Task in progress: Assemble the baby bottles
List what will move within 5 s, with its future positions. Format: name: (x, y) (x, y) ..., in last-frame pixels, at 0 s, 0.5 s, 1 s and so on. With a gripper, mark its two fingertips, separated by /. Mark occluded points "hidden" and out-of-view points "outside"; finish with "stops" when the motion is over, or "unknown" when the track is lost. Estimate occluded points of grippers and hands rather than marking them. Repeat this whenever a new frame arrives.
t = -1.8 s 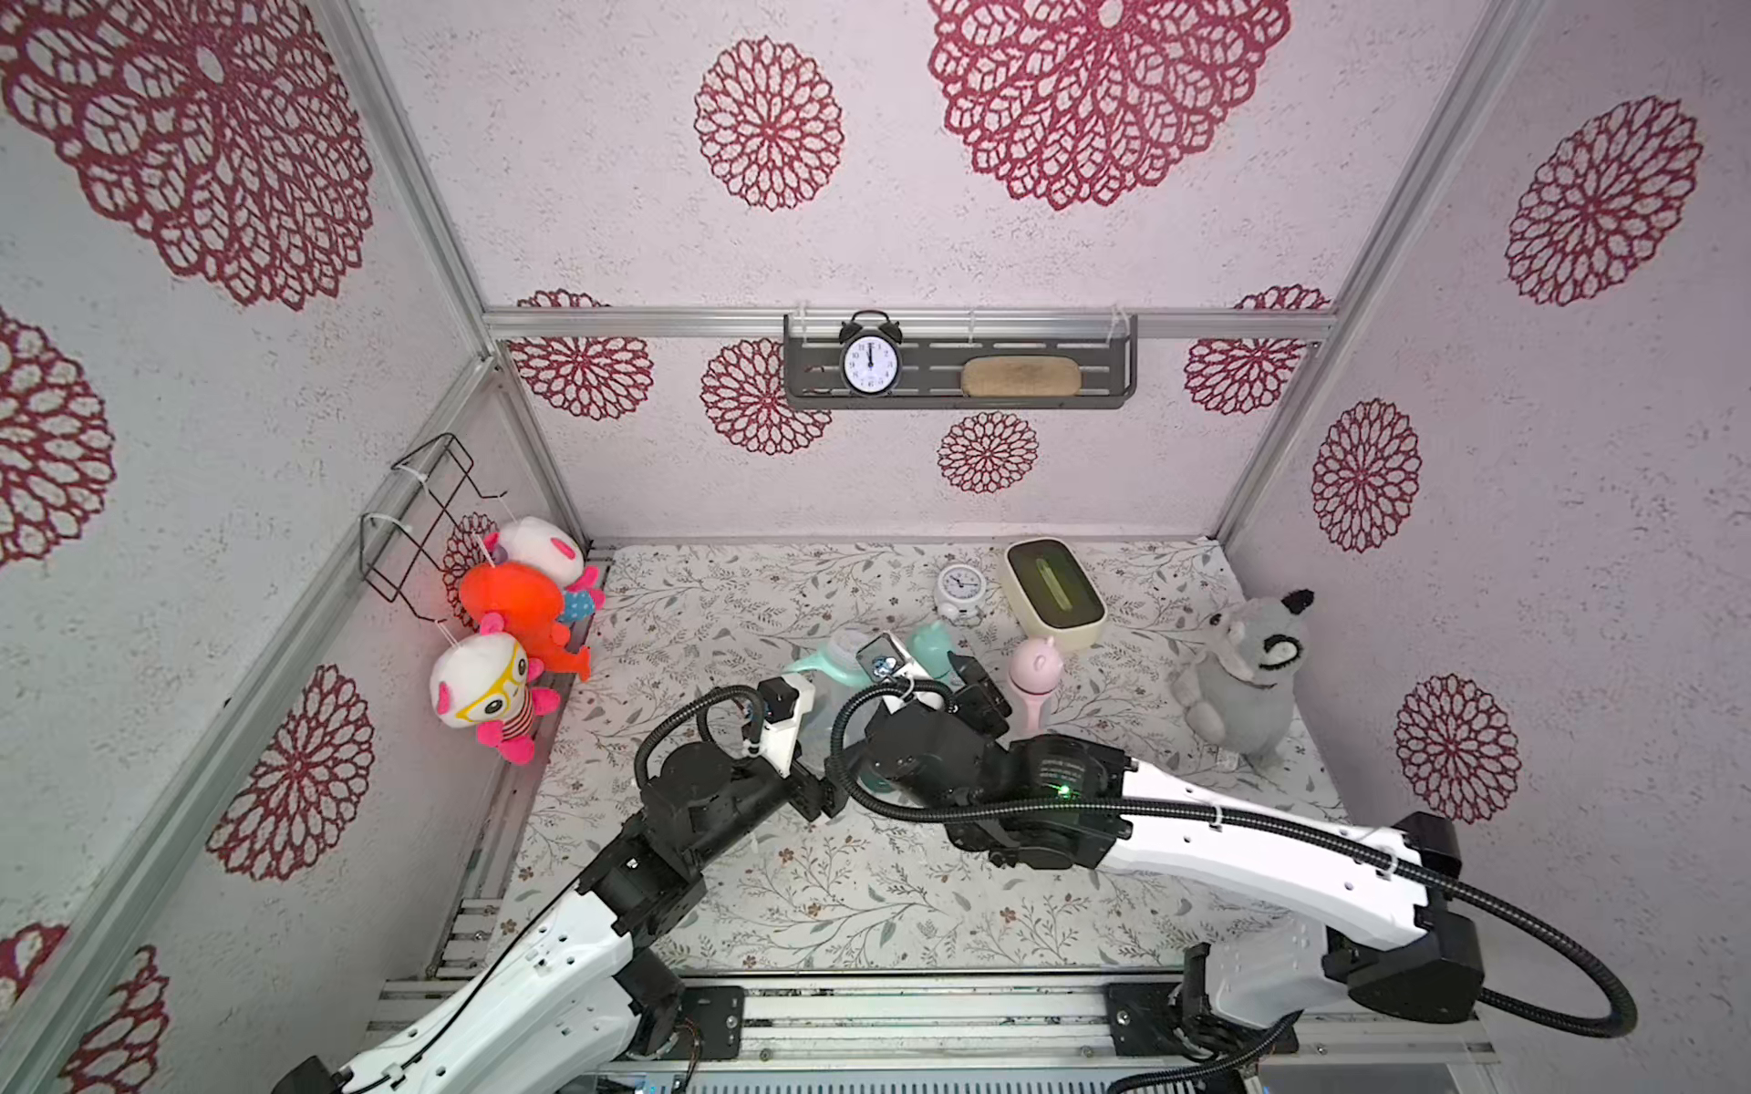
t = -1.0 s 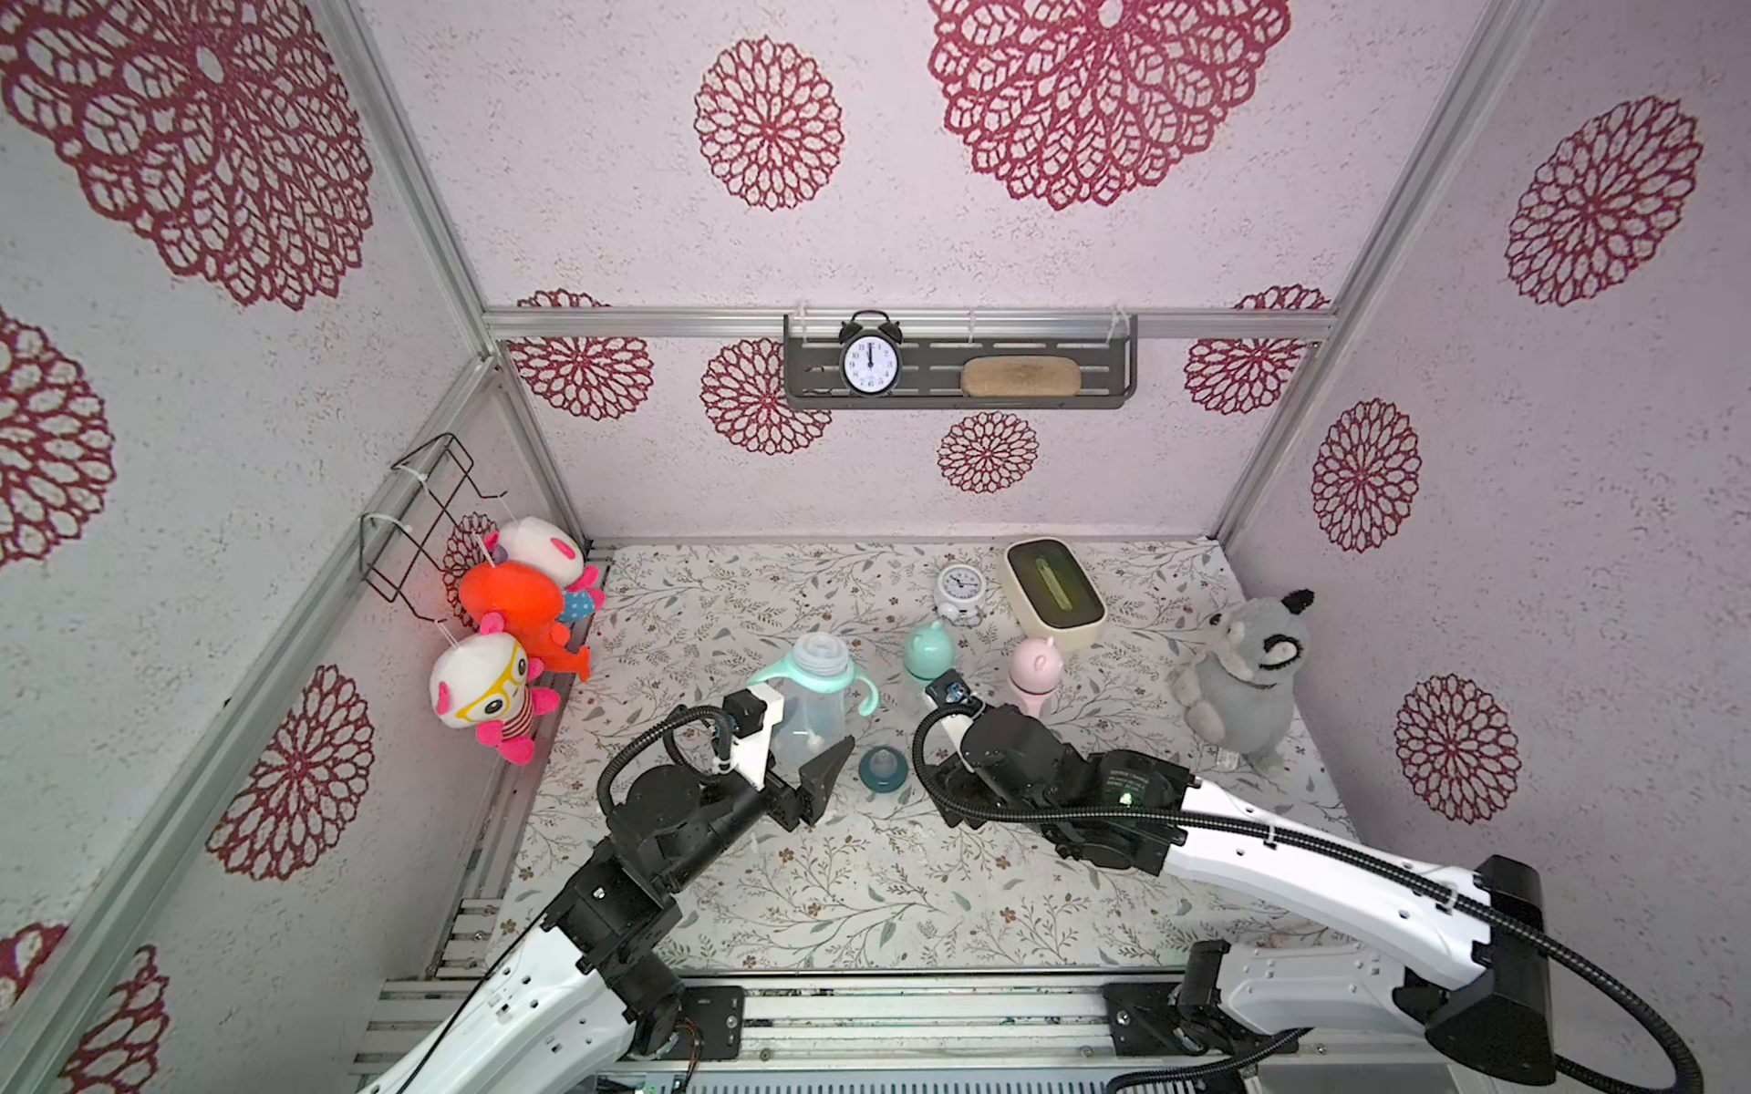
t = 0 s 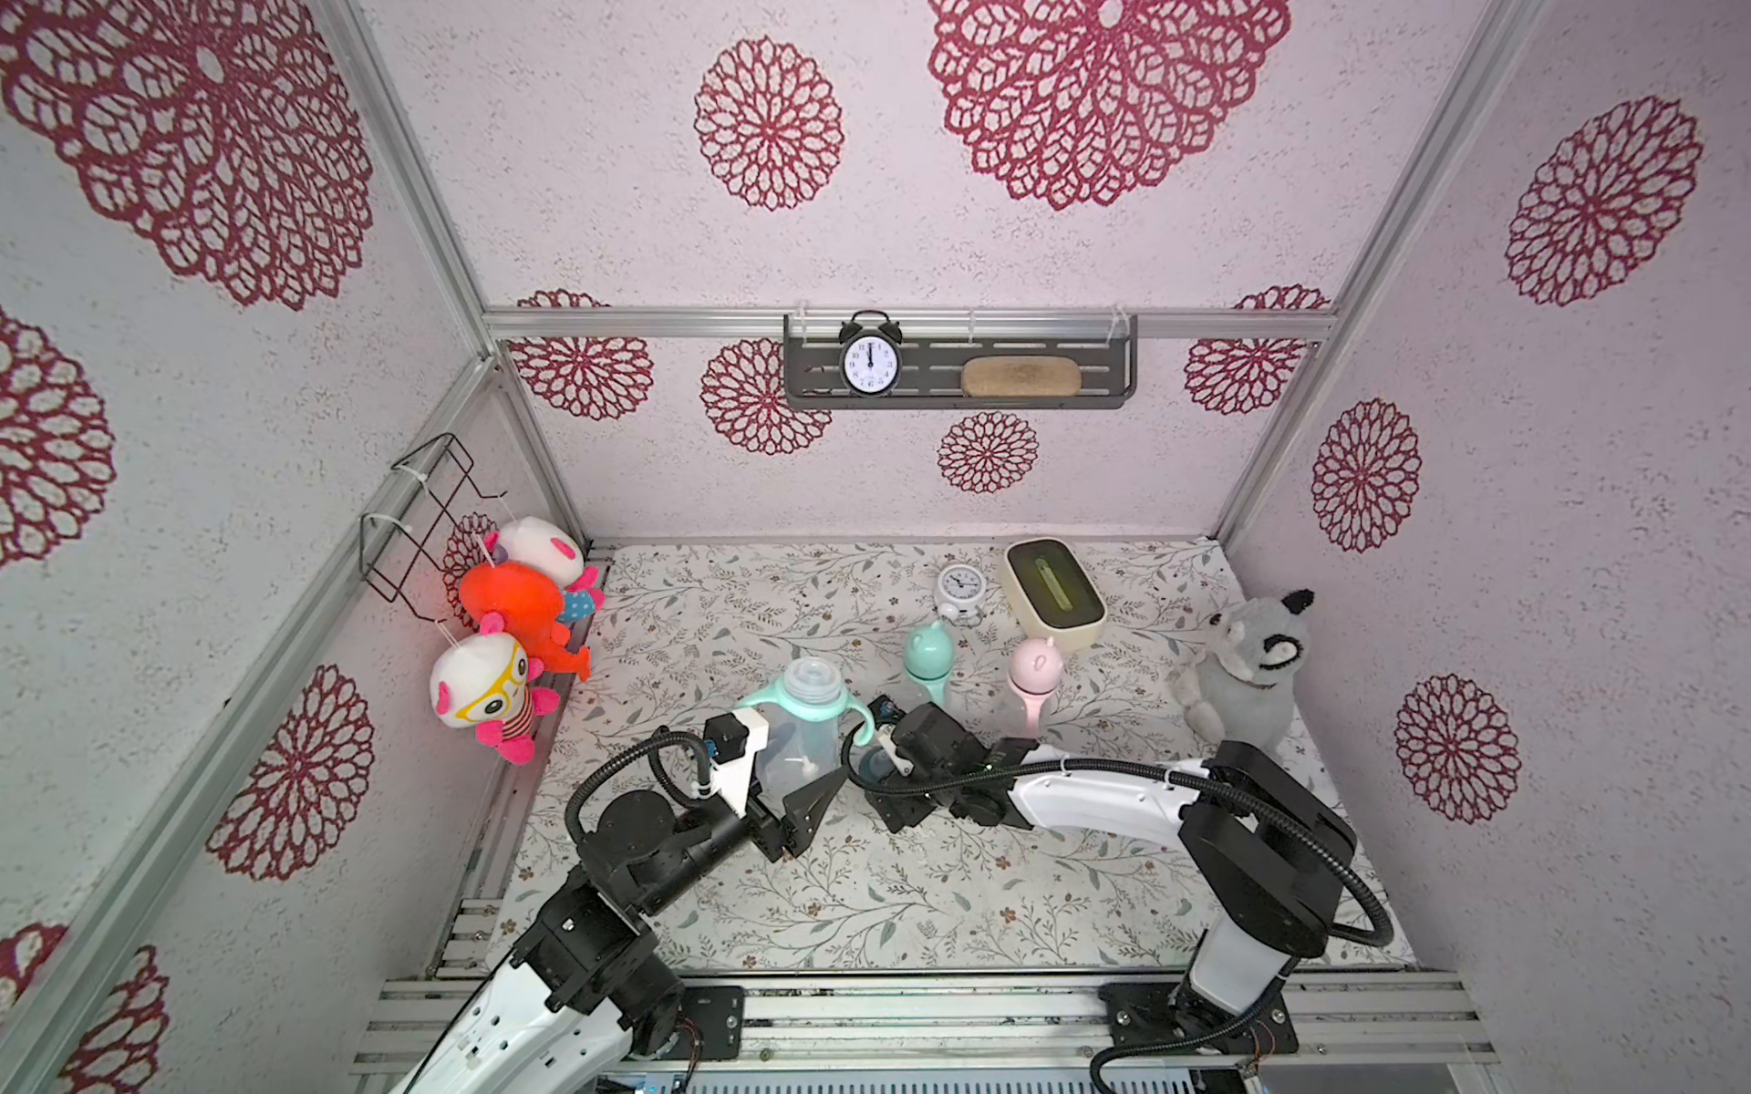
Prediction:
clear baby bottle with mint handles: (804, 728) (806, 728) (808, 729) (812, 730) (822, 738) (834, 739) (831, 725) (820, 718) (818, 729) (826, 746) (833, 752)
dark teal nipple collar: (884, 769) hidden hidden hidden (908, 760) (919, 758) (911, 773) (908, 792) (925, 772) (943, 716) (928, 692)
robot's left gripper: (797, 729)/(846, 772) (802, 731)/(850, 775) (802, 731)/(850, 774) (803, 731)/(850, 774) (809, 742)/(855, 784) (821, 741)/(864, 787) (817, 729)/(864, 770) (810, 719)/(858, 759) (799, 728)/(849, 768) (810, 751)/(857, 791) (824, 760)/(867, 802)
robot's right gripper: (869, 793)/(913, 758) (865, 783)/(907, 752) (863, 780)/(901, 752) (864, 781)/(898, 755) (877, 763)/(912, 737) (914, 768)/(949, 743) (903, 783)/(937, 758) (894, 803)/(928, 780) (913, 801)/(948, 779) (940, 724)/(979, 703) (911, 683)/(947, 661)

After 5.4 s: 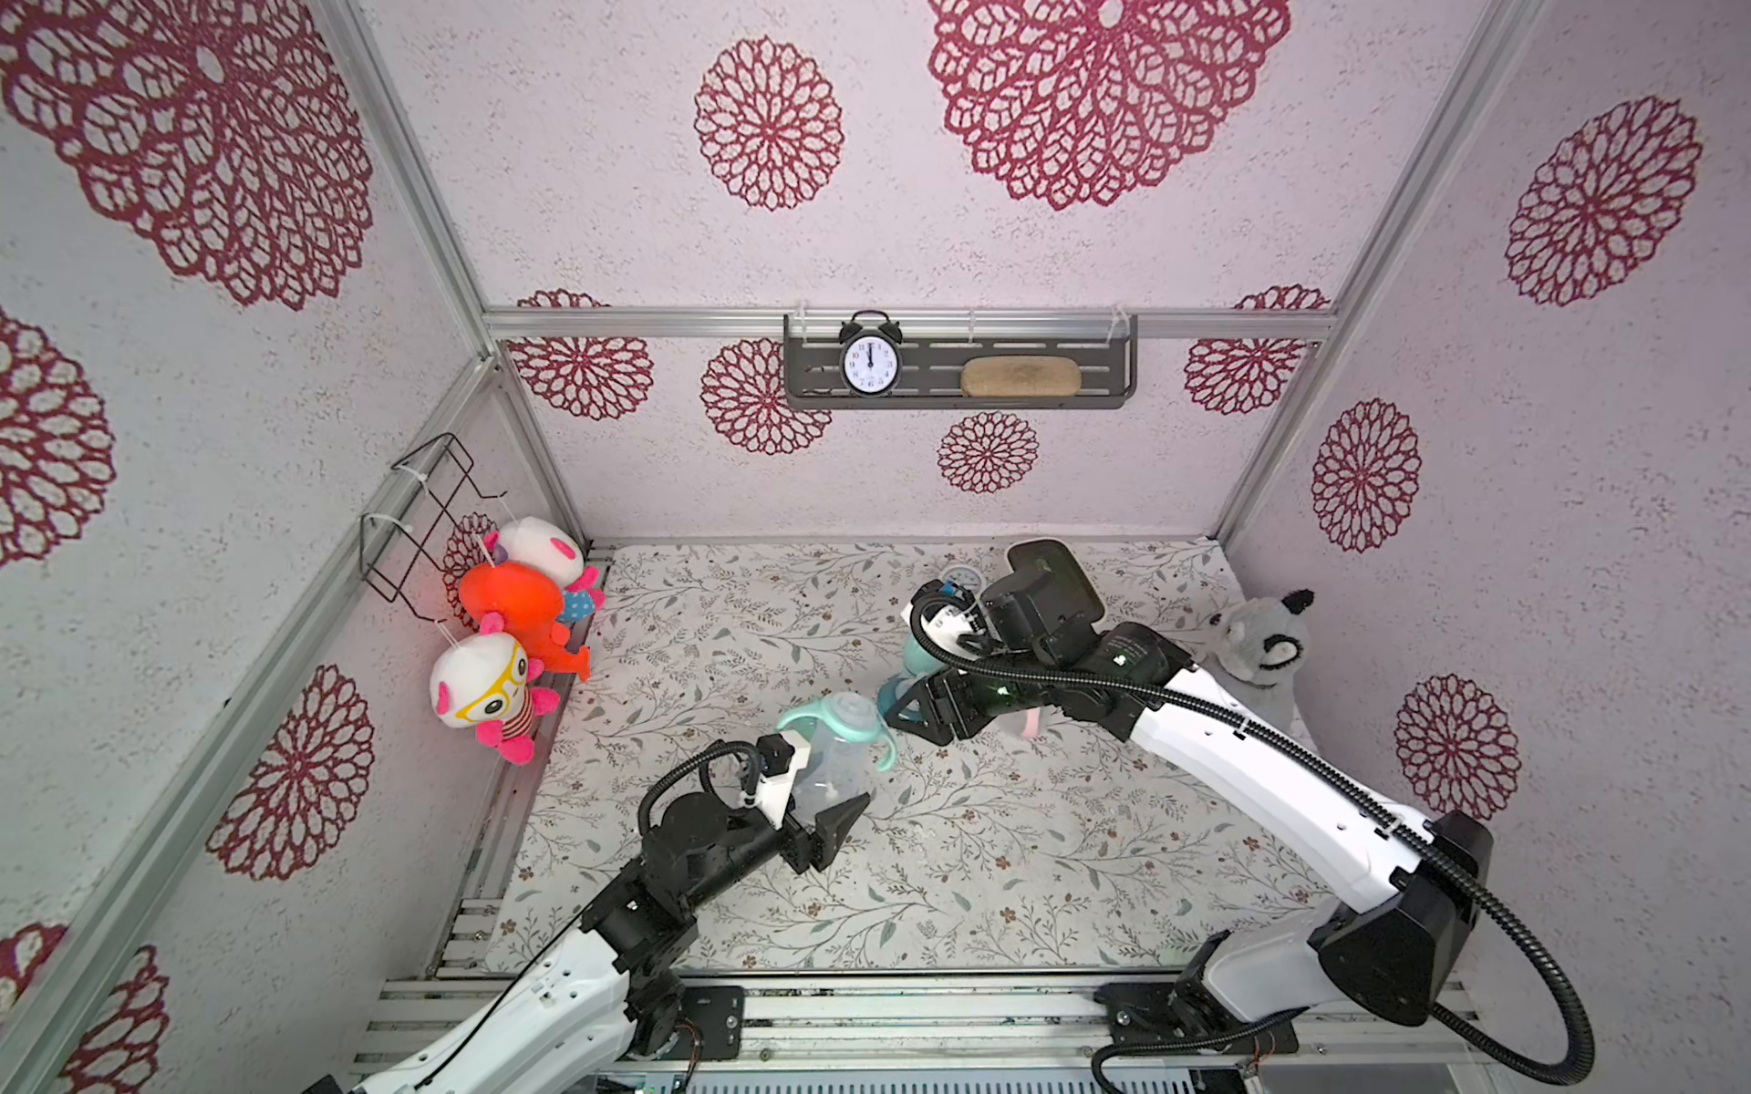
clear baby bottle with mint handles: (835, 752) (836, 752) (850, 764) (862, 774) stops
robot's left gripper: (824, 759)/(867, 800) (825, 756)/(868, 797) (836, 763)/(876, 807) (858, 769)/(894, 819) stops

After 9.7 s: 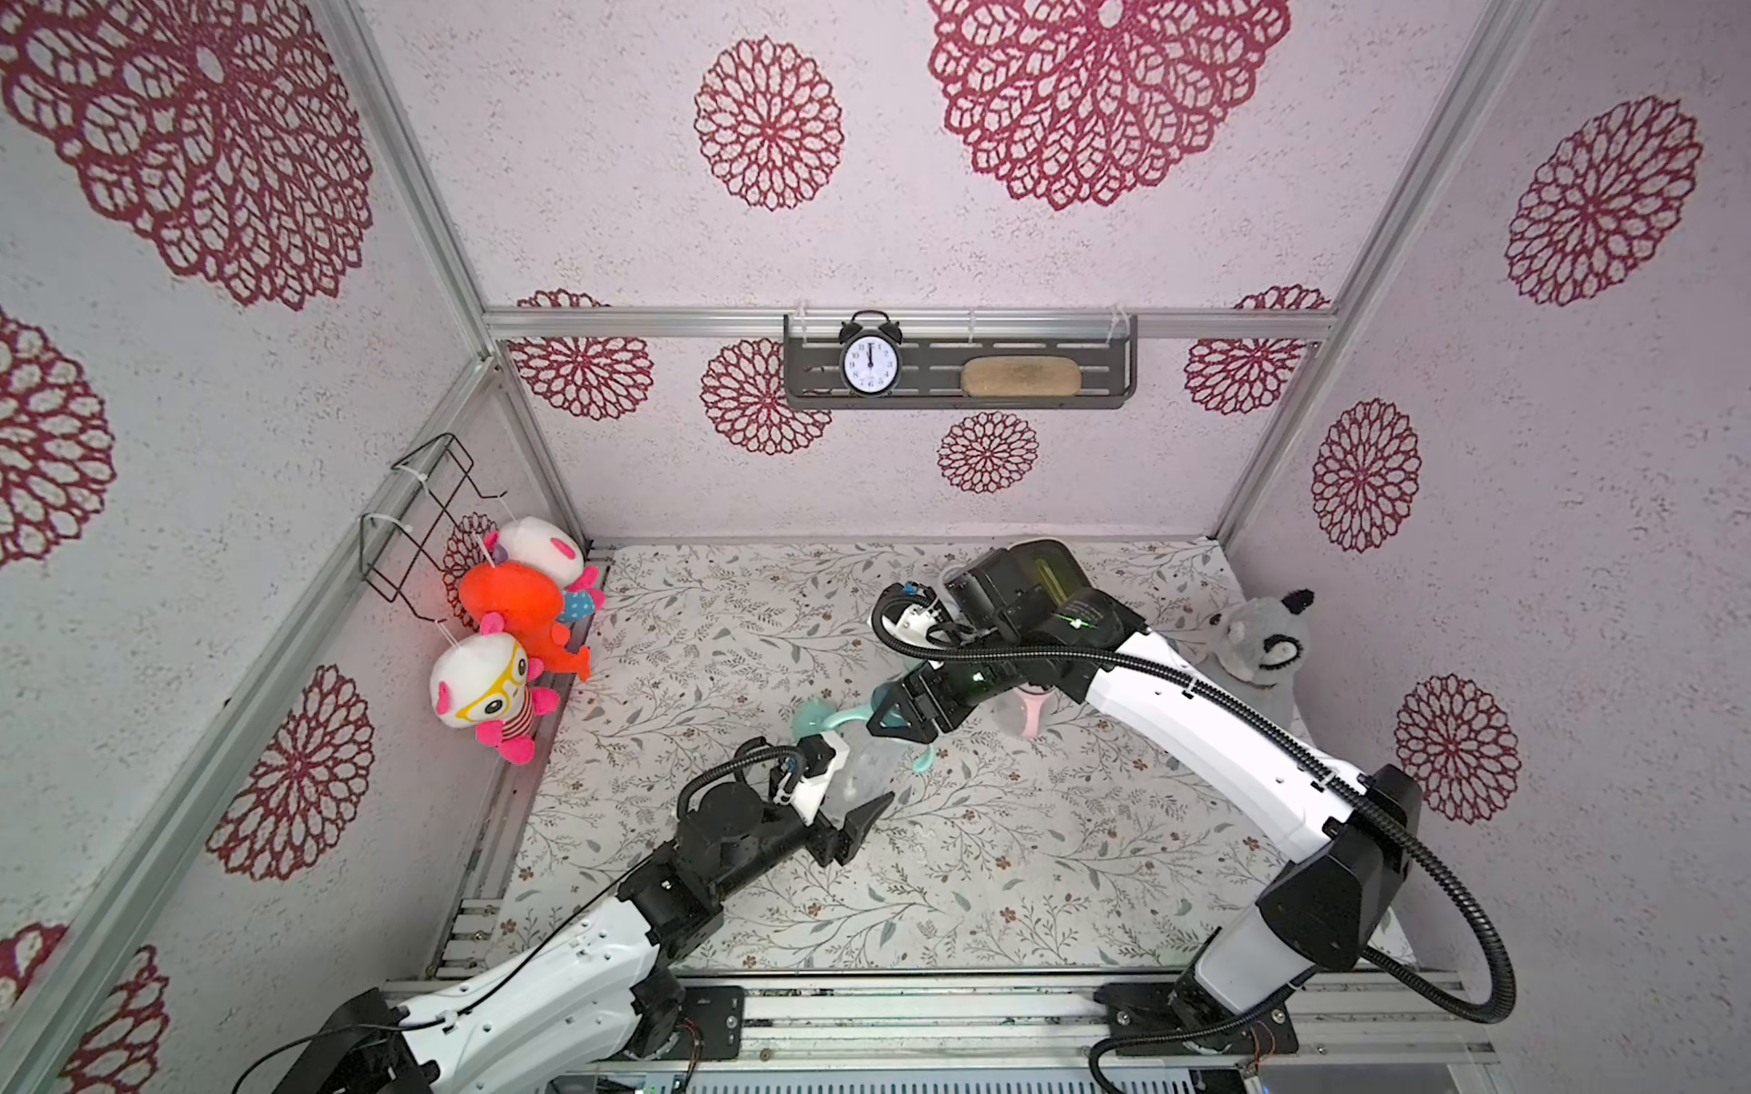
robot's right gripper: (874, 725)/(902, 699) (873, 723)/(901, 697) (869, 724)/(898, 695) (861, 728)/(892, 695) (853, 732)/(884, 697) stops

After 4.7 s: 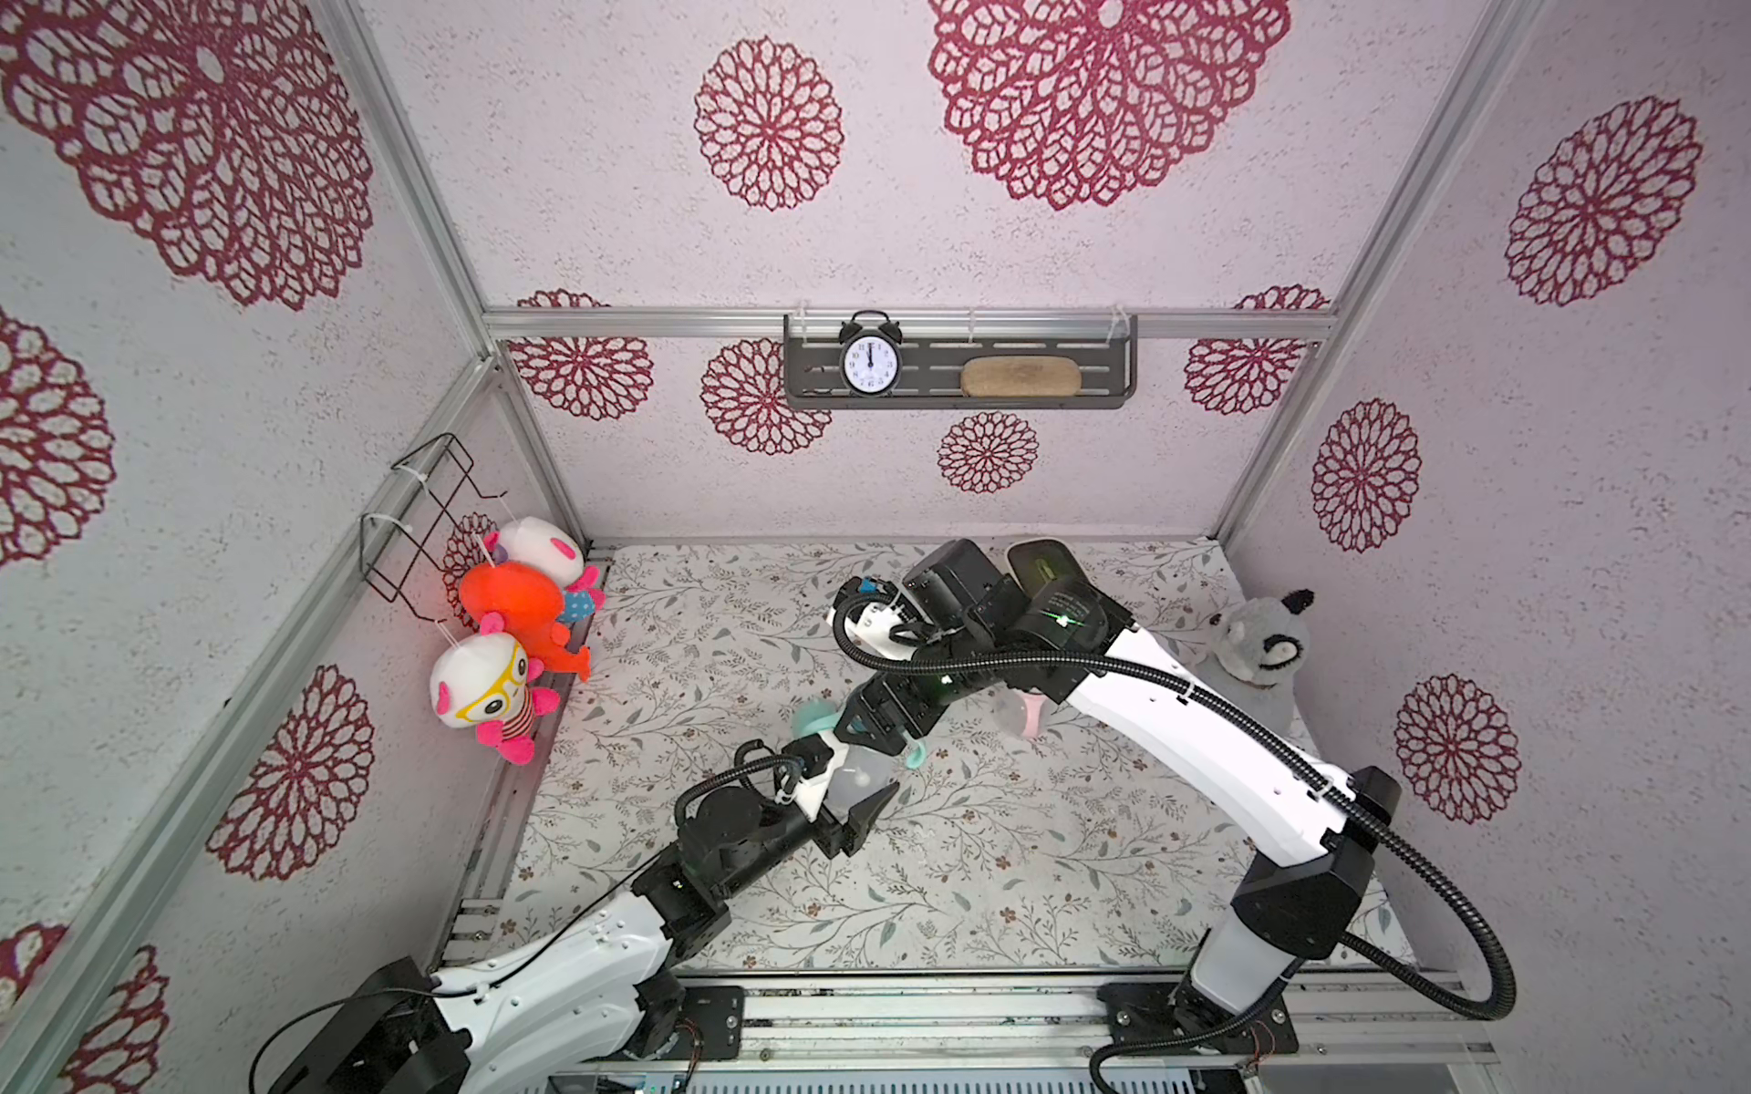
robot's right gripper: (839, 734)/(878, 690) (847, 726)/(883, 688) (852, 732)/(888, 692) (858, 727)/(889, 694) (864, 720)/(893, 691) (873, 702)/(900, 679) (875, 704)/(902, 682) (873, 715)/(898, 694) (867, 719)/(890, 699) (849, 714)/(886, 710) (848, 703)/(898, 725)

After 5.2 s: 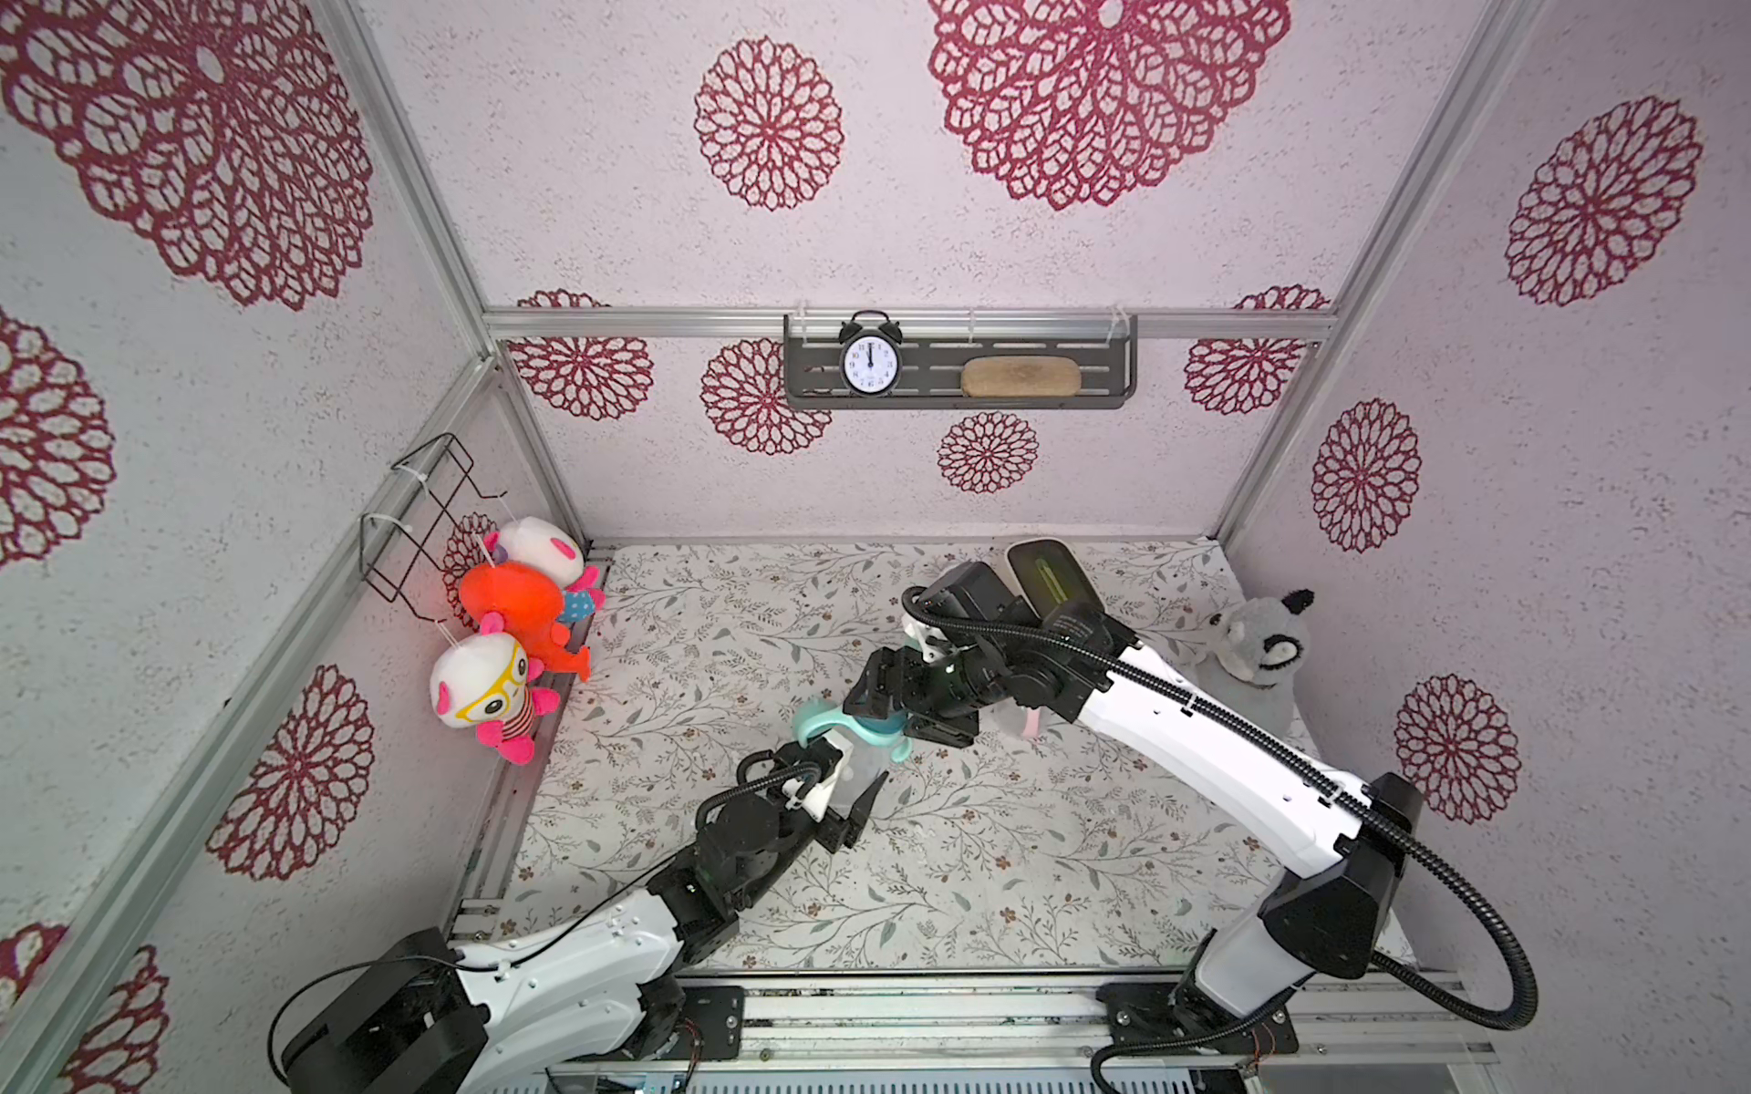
clear baby bottle with mint handles: (856, 760) (859, 765) (861, 779) (864, 782) (865, 782) (864, 780) (863, 768) (864, 767) (871, 786) (877, 800) (878, 801)
dark teal nipple collar: (878, 714) (876, 716) (884, 732) (889, 736) (889, 736) (889, 734) (887, 725) (885, 723) (893, 740) (901, 752) (903, 752)
robot's left gripper: (836, 735)/(886, 776) (845, 735)/(893, 781) (859, 756)/(900, 810) (861, 763)/(900, 818) (861, 762)/(901, 817) (860, 761)/(900, 815) (839, 742)/(887, 787) (844, 742)/(893, 788) (863, 768)/(902, 824) (867, 781)/(902, 839) (868, 782)/(904, 840)
robot's right gripper: (846, 707)/(900, 728) (860, 724)/(921, 716) (888, 751)/(929, 705) (888, 766)/(921, 716) (880, 764)/(908, 719) (880, 760)/(904, 722) (856, 714)/(902, 712) (842, 714)/(914, 709) (904, 729)/(938, 684) (890, 773)/(914, 731) (892, 776)/(915, 738)

